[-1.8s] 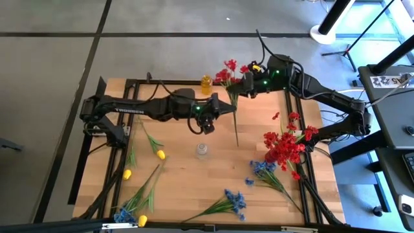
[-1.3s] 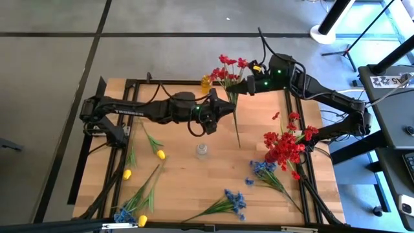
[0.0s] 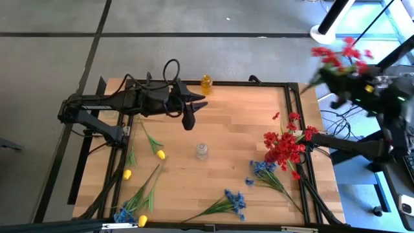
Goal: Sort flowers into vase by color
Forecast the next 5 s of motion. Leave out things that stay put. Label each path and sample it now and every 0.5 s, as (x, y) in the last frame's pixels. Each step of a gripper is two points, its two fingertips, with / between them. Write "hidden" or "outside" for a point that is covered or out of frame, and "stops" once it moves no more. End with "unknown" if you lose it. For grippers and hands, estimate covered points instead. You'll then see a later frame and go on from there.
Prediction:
red flower bunch: (336, 63) (323, 88) (309, 112) (301, 120) (294, 124) (287, 128) (274, 129) (266, 129) (265, 133) (267, 132) (270, 132)
robot's right gripper: (317, 70)/(317, 70) (312, 105)/(312, 105) (299, 119)/(299, 119) (290, 128)/(290, 128) (287, 135)/(287, 134) (279, 130)/(279, 130) (272, 129)/(272, 128) (264, 131)/(264, 131) (266, 137)/(265, 136) (269, 139)/(266, 132) (284, 134)/(280, 123)

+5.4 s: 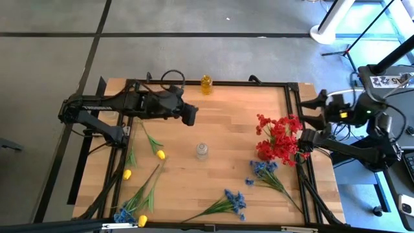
yellow tulip: (153, 141) (153, 141) (153, 141) (153, 141) (158, 138) (165, 130) (189, 104) (194, 63) (195, 59) (197, 60) (198, 65)
robot's left gripper: (194, 107)/(198, 109) (164, 132)/(168, 134) (153, 137)/(152, 142) (150, 139)/(148, 143) (153, 140)/(153, 141) (157, 132)/(157, 132) (198, 114)/(198, 114) (201, 61)/(201, 61) (201, 62)/(201, 62) (200, 63)/(200, 63) (200, 70)/(201, 70)
robot's right gripper: (297, 116)/(297, 104) (301, 106)/(303, 95) (303, 97)/(307, 89) (305, 92)/(310, 86) (302, 92)/(307, 86) stops

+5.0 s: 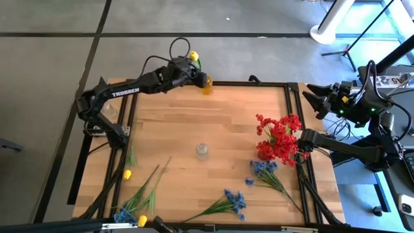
yellow tulip: (198, 65) (207, 76) (205, 76) stops
yellow tulip: (151, 197) (151, 197) (151, 197) (151, 197) (151, 197) (150, 197) (148, 198) (184, 152) (211, 98) (226, 85) (238, 96)
robot's left gripper: (200, 70)/(201, 70) (193, 79)/(197, 80) (168, 115)/(172, 117) (161, 164)/(166, 167) (153, 196)/(158, 199) (147, 195)/(152, 197) (147, 196)/(148, 197) (187, 154)/(187, 154) (207, 89)/(207, 89) (227, 81)/(227, 81) (240, 95)/(240, 95)
robot's right gripper: (301, 92)/(306, 85) (301, 93)/(305, 86) (301, 92)/(306, 85) (302, 90)/(308, 82) (299, 96)/(304, 87) (295, 114)/(297, 103) (295, 112)/(297, 102) (289, 105)/(290, 95) (261, 98)/(258, 96) (244, 87)/(241, 90) (232, 81)/(231, 85)

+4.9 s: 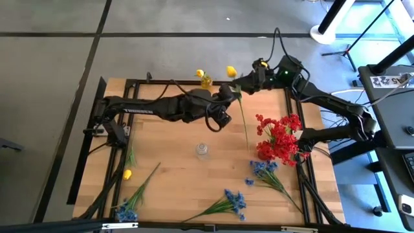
yellow tulip: (238, 96) (238, 96) (244, 64) (234, 48) (221, 49) (218, 55) (213, 65) (216, 64) stops
yellow tulip: (131, 159) (131, 159) (131, 159) (131, 159) (131, 159) (131, 159) (131, 159) (131, 159) (131, 159) (131, 159) (139, 154)
robot's left gripper: (240, 94)/(240, 94) (241, 97)/(240, 98) (215, 93)/(215, 98) (174, 115)/(176, 118) (169, 122)/(171, 124) (156, 106)/(160, 107) (146, 116)/(151, 119) (138, 138)/(142, 142) (140, 147)/(138, 153) (137, 162)/(132, 166) (139, 166)/(134, 169)
robot's right gripper: (233, 81)/(231, 85) (231, 82)/(231, 82) (237, 61)/(237, 61) (235, 38)/(235, 38) (224, 35)/(224, 35) (219, 44)/(220, 43) (206, 62)/(213, 57) (221, 66)/(231, 58) (241, 83)/(251, 71) (251, 112)/(260, 97) (248, 110)/(259, 96)

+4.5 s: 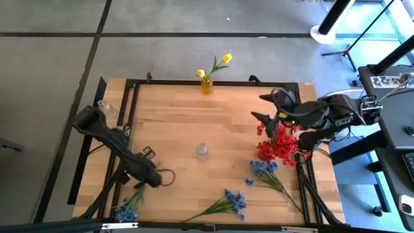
yellow tulip: (131, 159) (139, 154) (148, 149) (158, 144) (171, 139) (173, 139) (174, 137) (170, 84) (176, 53) (191, 45) (202, 41)
robot's left gripper: (137, 162)/(132, 166) (139, 166)/(134, 169) (143, 166)/(143, 166) (173, 148)/(173, 148) (172, 136)/(170, 141) (171, 132)/(170, 139) (173, 139)/(172, 140) (178, 95)/(178, 95) (178, 47)/(178, 47) (197, 37)/(197, 37) (204, 46)/(204, 46)
robot's right gripper: (251, 112)/(260, 97) (248, 110)/(259, 96) (248, 109)/(259, 96) (247, 111)/(258, 99) (245, 118)/(254, 106) (240, 117)/(251, 105) (240, 112)/(251, 101) (249, 94)/(262, 83) (251, 86)/(264, 76) (254, 74)/(268, 64) (252, 70)/(266, 60)

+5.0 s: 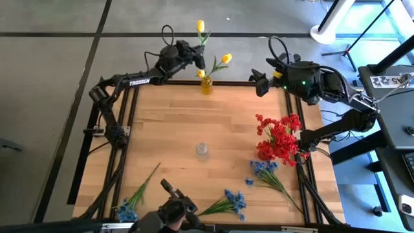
yellow tulip: (202, 76) (198, 81) (193, 88) stops
yellow tulip: (202, 41) (198, 56) (197, 63) (195, 72) stops
blue flower bunch: (134, 200) (134, 200) (134, 200) (134, 200) (134, 200) (134, 200) (134, 200) (134, 200) (134, 200) (133, 200) (150, 174)
robot's left gripper: (204, 46)/(204, 46) (202, 61)/(204, 64) (197, 57)/(201, 62) (197, 62)/(201, 66) (198, 48)/(202, 52) (199, 60)/(199, 67) (162, 137)/(159, 145) (132, 177)/(136, 183) (136, 184)/(142, 188) (140, 186)/(144, 188) (153, 169)/(154, 169)
robot's right gripper: (252, 70)/(266, 60) (251, 72)/(265, 61) (250, 77)/(263, 67) (249, 83)/(261, 72) (252, 83)/(263, 72) (252, 79)/(264, 68) (247, 82)/(258, 71) (244, 119)/(251, 103) (250, 142)/(255, 124) (250, 131)/(257, 115) (252, 121)/(260, 105)

